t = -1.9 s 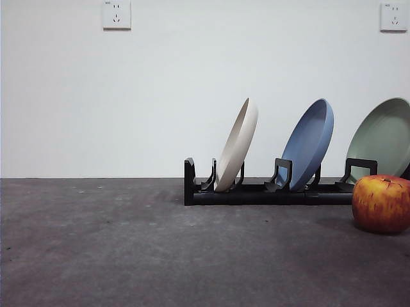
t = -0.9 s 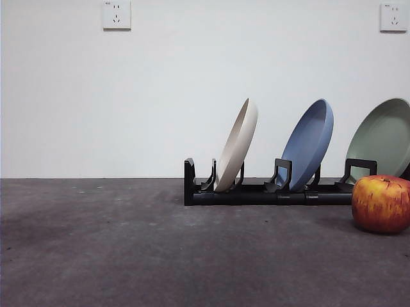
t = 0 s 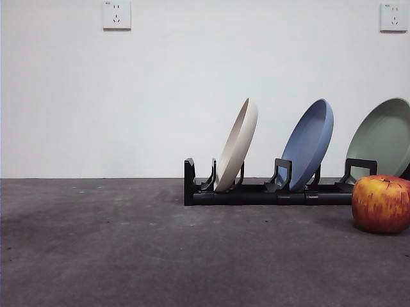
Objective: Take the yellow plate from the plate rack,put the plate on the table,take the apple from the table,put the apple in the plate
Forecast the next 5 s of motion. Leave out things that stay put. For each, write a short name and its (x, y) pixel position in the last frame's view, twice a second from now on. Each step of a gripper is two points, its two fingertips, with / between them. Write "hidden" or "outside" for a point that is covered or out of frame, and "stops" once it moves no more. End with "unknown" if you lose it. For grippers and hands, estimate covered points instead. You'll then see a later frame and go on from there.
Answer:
pale yellow plate: (236, 145) (236, 145) (236, 145) (236, 145) (236, 145) (236, 145) (236, 145) (236, 145) (236, 113) (195, 18) (188, 44)
left gripper: outside outside outside outside (218, 95)/(256, 71) (231, 121)/(264, 106) (242, 123)/(258, 118) (247, 118)/(256, 119) (247, 77)/(256, 79) outside (196, 26)/(200, 23)

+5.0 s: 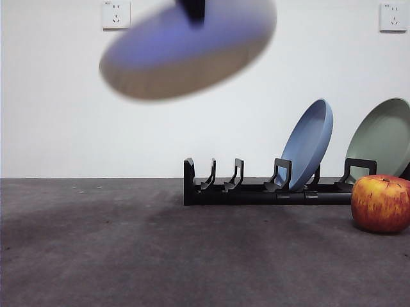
pale yellow plate: (188, 45) (190, 216) (193, 237) stops
red and yellow apple: (382, 204) (382, 204) (382, 204) (382, 204) (382, 204) (382, 204) (382, 204) (381, 203) (293, 63) (212, 125) (208, 179)
left gripper: (196, 26)/(200, 23) (192, 235)/(196, 228) (197, 273)/(210, 243) (221, 79)/(248, 84) outside outside outside outside outside outside outside
right gripper: outside outside outside outside (382, 59)/(409, 74) (353, 156)/(409, 166) (351, 202)/(409, 206) (354, 201)/(408, 203) (269, 55)/(317, 66) (184, 118)/(239, 126) (179, 177)/(237, 174)

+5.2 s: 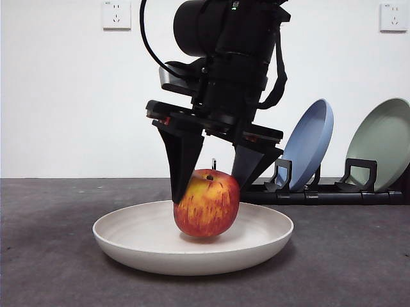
red and yellow apple: (206, 203) (211, 210) stops
right gripper: (176, 203)/(236, 196) (180, 210)/(241, 201) (180, 210)/(241, 201) (174, 196)/(247, 194) (216, 85)/(285, 96) (272, 0)/(332, 6) outside outside outside outside outside

